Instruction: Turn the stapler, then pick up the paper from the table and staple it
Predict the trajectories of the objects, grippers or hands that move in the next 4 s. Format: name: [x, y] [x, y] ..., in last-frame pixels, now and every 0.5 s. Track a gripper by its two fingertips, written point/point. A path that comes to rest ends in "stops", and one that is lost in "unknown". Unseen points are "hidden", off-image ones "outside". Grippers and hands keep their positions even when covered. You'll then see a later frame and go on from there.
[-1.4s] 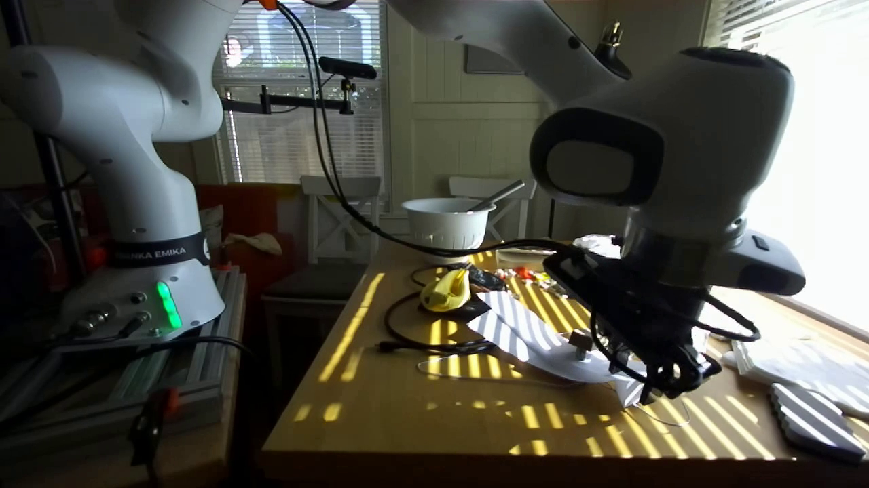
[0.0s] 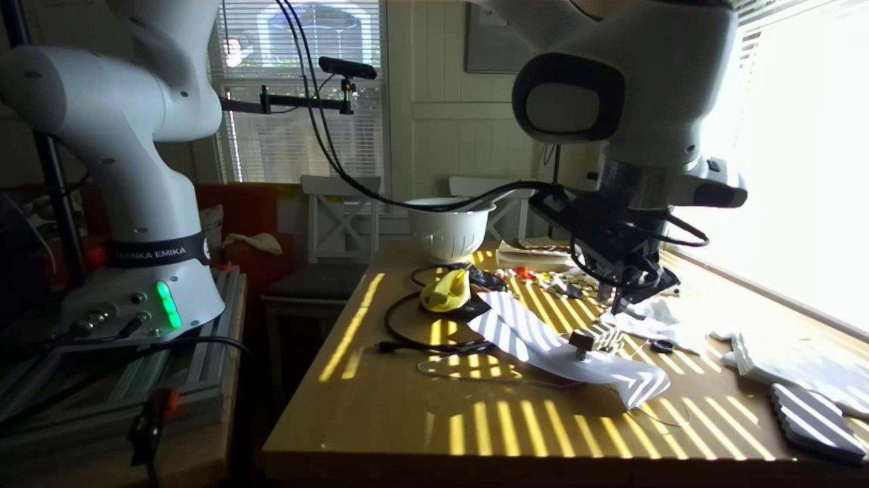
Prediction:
gripper: [617, 314]/[602, 302] [598, 321]/[598, 320] [583, 334]/[583, 333] [579, 342]/[579, 342] [579, 343]/[579, 343] [579, 343]/[579, 342] [579, 343]/[578, 343] [579, 342]/[578, 342] [585, 313]/[584, 313]

